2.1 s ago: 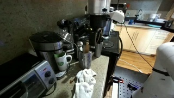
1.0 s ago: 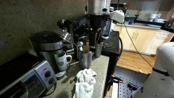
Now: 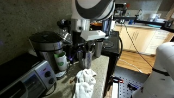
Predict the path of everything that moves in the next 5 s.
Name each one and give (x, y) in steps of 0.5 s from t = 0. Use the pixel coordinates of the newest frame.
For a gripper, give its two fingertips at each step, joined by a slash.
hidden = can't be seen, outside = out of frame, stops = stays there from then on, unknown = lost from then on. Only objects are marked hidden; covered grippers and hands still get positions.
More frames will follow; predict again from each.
toaster oven glass door: (24, 89) (24, 89) (24, 89) (24, 89) (24, 89) (24, 89) (24, 89) (25, 90) (26, 92) (27, 94) hidden
black two-finger gripper: (71, 64)/(84, 58) (44, 77)/(64, 71) (23, 88)/(49, 80) (18, 95)/(42, 87) (19, 97)/(43, 90) (17, 97)/(41, 92) (9, 97)/(31, 91) outside outside outside outside

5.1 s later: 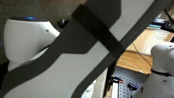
black two-finger gripper: outside outside outside outside (24, 97)/(30, 97) (15, 94)/(22, 97) outside outside outside outside outside

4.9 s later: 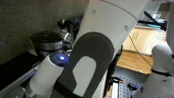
white plate: (16, 96) (22, 97) (30, 97) (36, 94) (24, 87) (11, 79) (6, 78) (6, 79) stops
black two-finger gripper: outside outside outside (54, 94)/(55, 93) (45, 81)/(47, 80) (31, 74)/(32, 73) (21, 77)/(23, 76) (16, 78)/(17, 77) (14, 74)/(16, 74) (14, 72)/(18, 73) (18, 74)/(26, 78)

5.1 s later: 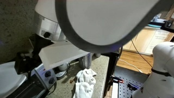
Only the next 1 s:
black two-finger gripper: (19, 74)/(29, 79) (37, 94)/(48, 95) outside

